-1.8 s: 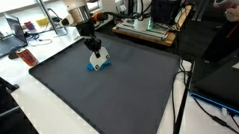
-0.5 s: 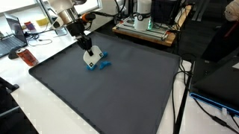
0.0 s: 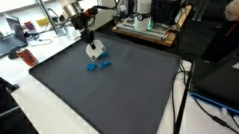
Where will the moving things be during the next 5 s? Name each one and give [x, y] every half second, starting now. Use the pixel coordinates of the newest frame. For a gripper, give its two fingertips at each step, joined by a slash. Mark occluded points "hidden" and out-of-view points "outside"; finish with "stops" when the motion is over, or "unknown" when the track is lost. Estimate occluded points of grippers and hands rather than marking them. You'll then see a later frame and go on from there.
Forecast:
white scraper with markers: [96, 50] [96, 44] [95, 39] [94, 36] [95, 33] [96, 34] [97, 37] [97, 43] [98, 48] [99, 51] [99, 53]
gripper: [94, 49]/[94, 49] [94, 42]/[95, 42] [94, 38]/[94, 38] [93, 34]/[93, 34] [94, 31]/[95, 31] [95, 31]/[95, 31] [98, 35]/[98, 35] [96, 41]/[97, 41] [98, 46]/[98, 46] [99, 50]/[100, 50] [99, 52]/[100, 52]

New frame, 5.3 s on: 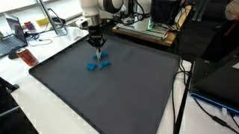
white scraper with markers: [99, 54] [98, 54] [97, 53] [96, 50] [96, 46] [98, 39] [100, 33] [100, 30] [99, 30] [97, 32] [96, 35]
gripper: [99, 52]/[99, 52] [98, 52]/[99, 52] [97, 52]/[97, 51] [96, 50]/[96, 50] [96, 45]/[96, 45] [98, 37]/[99, 37] [100, 30]/[101, 30] [100, 27]/[100, 27] [98, 26]/[98, 26] [98, 30]/[98, 30] [95, 33]/[95, 34]

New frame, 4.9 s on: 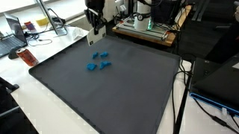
white scraper with markers: [96, 35] [96, 36] [95, 37] [94, 37] [93, 37] hidden [95, 43] [95, 43] [96, 43] [97, 41] [97, 40]
gripper: [95, 33]/[96, 34] [95, 35]/[95, 35] [94, 39]/[94, 40] [92, 38]/[92, 39] [93, 38]/[93, 39] [93, 41]/[93, 42] [94, 43]/[94, 44] [94, 48]/[94, 48] [95, 44]/[95, 45] [97, 41]/[97, 41] [97, 40]/[98, 41]

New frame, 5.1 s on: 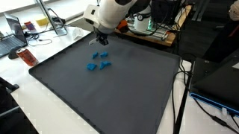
white scraper with markers: [97, 40] [95, 40] [94, 40] [95, 39] [96, 39] [97, 39] [98, 40] [98, 41] [96, 41] [93, 42] [92, 46]
gripper: [97, 40]/[97, 40] [93, 38]/[93, 38] [93, 38]/[94, 39] [93, 38]/[94, 38] [95, 37]/[95, 37] [96, 38]/[96, 38] [97, 38]/[97, 38] [97, 39]/[97, 39] [95, 39]/[95, 39] [92, 40]/[93, 40] [90, 45]/[91, 44]

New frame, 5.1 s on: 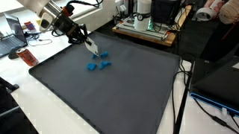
white scraper with markers: [92, 46] [91, 49] [90, 51] [94, 46] [98, 41] [100, 38] [99, 40] [95, 45] [89, 47] [79, 44] [78, 40]
gripper: [90, 45]/[91, 45] [91, 49]/[91, 49] [89, 51]/[90, 51] [94, 47]/[94, 46] [97, 40]/[97, 40] [98, 38]/[98, 37] [96, 39]/[97, 38] [93, 44]/[93, 44] [88, 47]/[88, 47] [79, 42]/[79, 42] [73, 39]/[74, 39]

